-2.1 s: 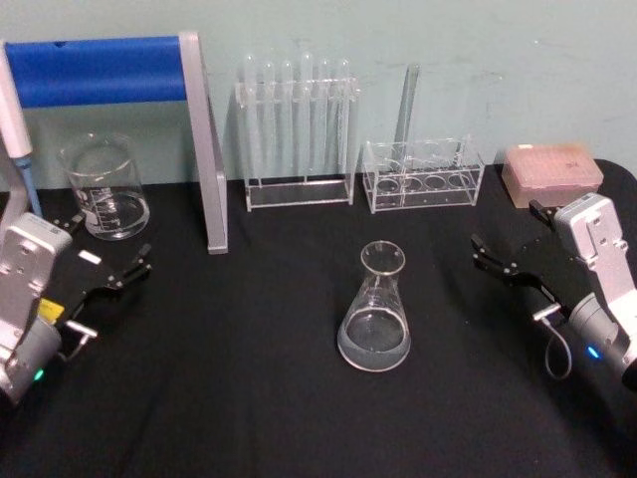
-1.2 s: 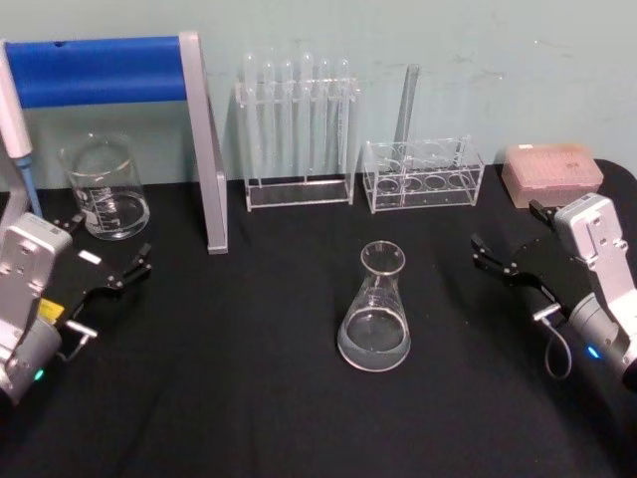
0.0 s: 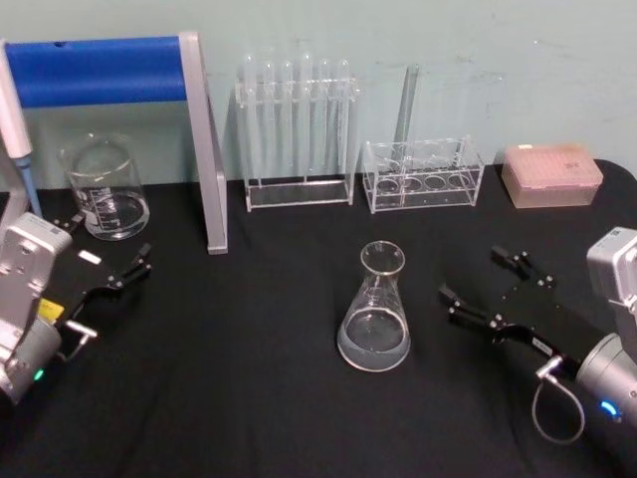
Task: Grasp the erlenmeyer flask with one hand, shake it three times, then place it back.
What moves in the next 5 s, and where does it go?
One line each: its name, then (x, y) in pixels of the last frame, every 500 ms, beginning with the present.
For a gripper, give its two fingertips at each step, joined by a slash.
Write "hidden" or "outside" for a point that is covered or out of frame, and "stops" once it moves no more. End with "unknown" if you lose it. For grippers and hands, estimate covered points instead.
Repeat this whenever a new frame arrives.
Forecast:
glass erlenmeyer flask: (375, 313) (375, 313) (375, 313) (375, 313) (375, 313) (375, 313) (378, 311) (383, 290) (381, 274) (374, 268) (347, 286)
robot's right gripper: (446, 290)/(496, 252) (406, 306)/(453, 265) (370, 303)/(415, 261) (353, 286)/(399, 246) (352, 280)/(399, 241) (356, 276)/(393, 245) (365, 269)/(386, 251) (370, 253)/(391, 235) (379, 208)/(403, 190) (377, 205)/(401, 187) (328, 245)/(351, 224)

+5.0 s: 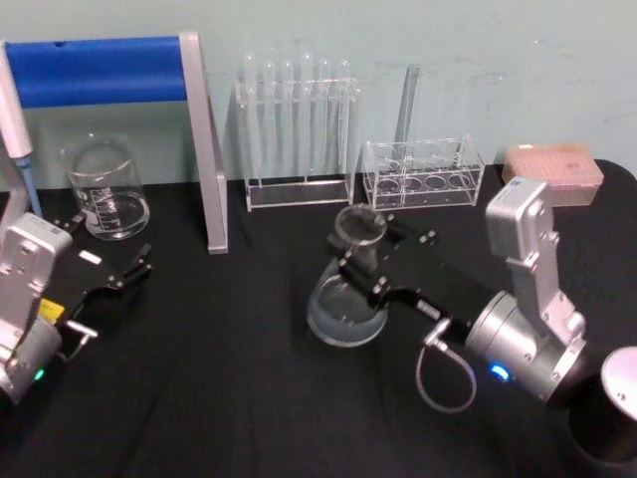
glass erlenmeyer flask: (350, 282) (342, 290) (351, 279) (397, 246) (434, 220) (399, 243) (357, 278) (332, 307) (334, 308) (394, 254) (424, 224)
robot's right gripper: (335, 239)/(358, 218) (290, 285)/(312, 259) (322, 247)/(346, 225) (395, 191)/(420, 175) (432, 172)/(457, 158) (387, 198)/(412, 182) (330, 239)/(354, 218) (297, 280)/(319, 255) (309, 270)/(332, 246) (387, 198)/(411, 182) (433, 168)/(459, 155)

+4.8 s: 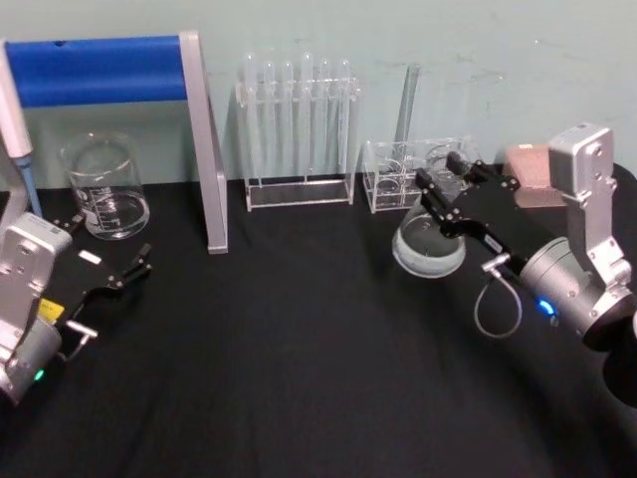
glass erlenmeyer flask: (434, 217) (403, 239) (372, 261) (342, 287) (326, 312) (356, 278) (413, 232) (448, 208) (432, 223) (403, 248) (392, 262)
robot's right gripper: (426, 172)/(452, 159) (421, 176)/(447, 162) (366, 209)/(390, 192) (328, 242)/(351, 222) (309, 268)/(332, 245) (343, 233)/(366, 213) (408, 180)/(433, 165) (449, 159)/(475, 147) (429, 174)/(455, 160) (384, 204)/(408, 188) (375, 213)/(400, 197)

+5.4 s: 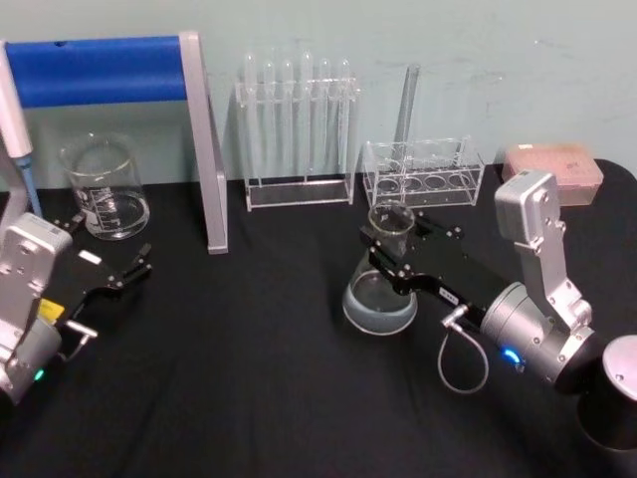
glass erlenmeyer flask: (383, 274) (376, 294) (372, 307) (371, 314) stops
robot's right gripper: (369, 231)/(392, 214) (359, 252)/(382, 235) (355, 265)/(377, 247) (354, 272)/(376, 255) (354, 274)/(376, 256) (352, 275)/(378, 254) (342, 284)/(389, 247) (349, 293)/(396, 253) (391, 322)/(436, 278) (443, 273)/(495, 240) (464, 215)/(522, 189)

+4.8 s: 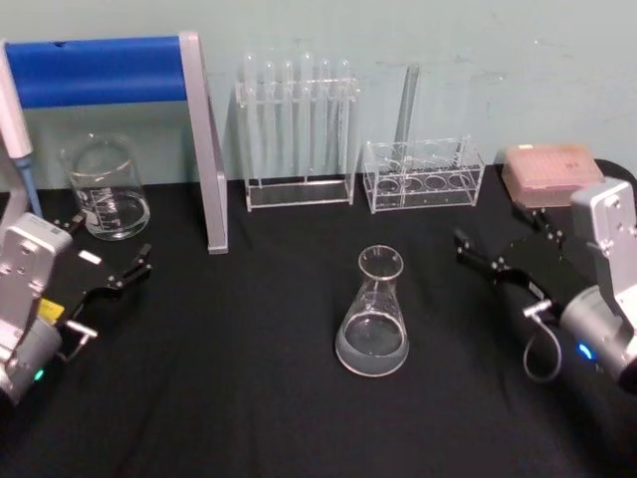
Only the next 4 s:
robot's right gripper: (462, 232)/(518, 204) (462, 210)/(521, 181) (457, 219)/(514, 188) stops

